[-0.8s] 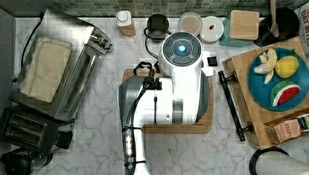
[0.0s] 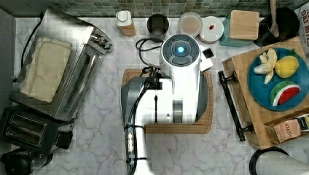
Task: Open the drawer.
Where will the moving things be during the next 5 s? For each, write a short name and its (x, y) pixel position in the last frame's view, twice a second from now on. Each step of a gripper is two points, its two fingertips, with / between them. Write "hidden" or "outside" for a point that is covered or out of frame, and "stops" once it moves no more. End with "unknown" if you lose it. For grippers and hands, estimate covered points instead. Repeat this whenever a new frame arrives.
wooden drawer with black handle: (269, 96) (269, 96) (269, 96) (269, 96) (269, 96) (269, 96) (269, 96) (269, 96) (269, 96) (267, 96) (255, 100)
gripper: (190, 87)/(166, 80) (198, 81)/(174, 83) (209, 86)/(187, 91) (227, 101)/(205, 105) (242, 98)/(220, 104) (242, 101)/(221, 105) (243, 97)/(222, 102) (240, 98)/(220, 102) (236, 104)/(216, 108) (235, 105)/(216, 110) (223, 108)/(203, 112)

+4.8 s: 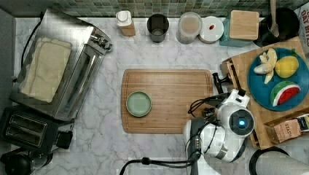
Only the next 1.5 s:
wooden drawer with black handle: (264, 97) (242, 104) (226, 109) (221, 110)
gripper: (230, 106)/(210, 110) (209, 112)/(189, 116) (185, 118)/(166, 122) (185, 118)/(166, 120)

